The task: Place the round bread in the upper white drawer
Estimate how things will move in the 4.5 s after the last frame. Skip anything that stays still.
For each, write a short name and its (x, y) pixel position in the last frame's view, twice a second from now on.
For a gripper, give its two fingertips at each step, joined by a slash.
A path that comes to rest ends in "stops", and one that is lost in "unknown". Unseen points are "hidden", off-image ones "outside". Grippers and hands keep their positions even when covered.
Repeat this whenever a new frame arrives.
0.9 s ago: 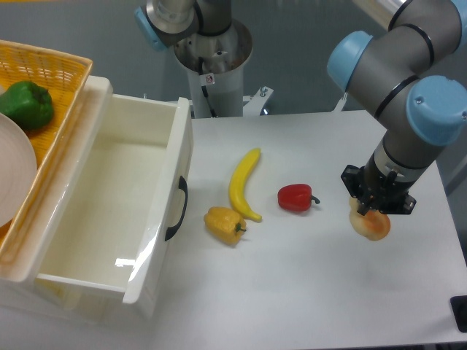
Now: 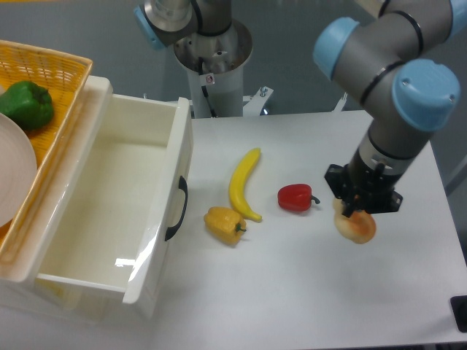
round bread: (355, 222) (294, 206) (224, 189) (142, 180) (104, 176) (86, 188) (73, 203) stops
gripper: (348, 211)/(347, 210) (296, 201)/(296, 201) (220, 170)/(220, 170) (118, 158)/(118, 158) (102, 174)/(79, 157) (120, 178)/(76, 146) (182, 178)/(134, 152) (300, 187)/(252, 165) (354, 206)/(313, 181) (361, 224)/(325, 196)

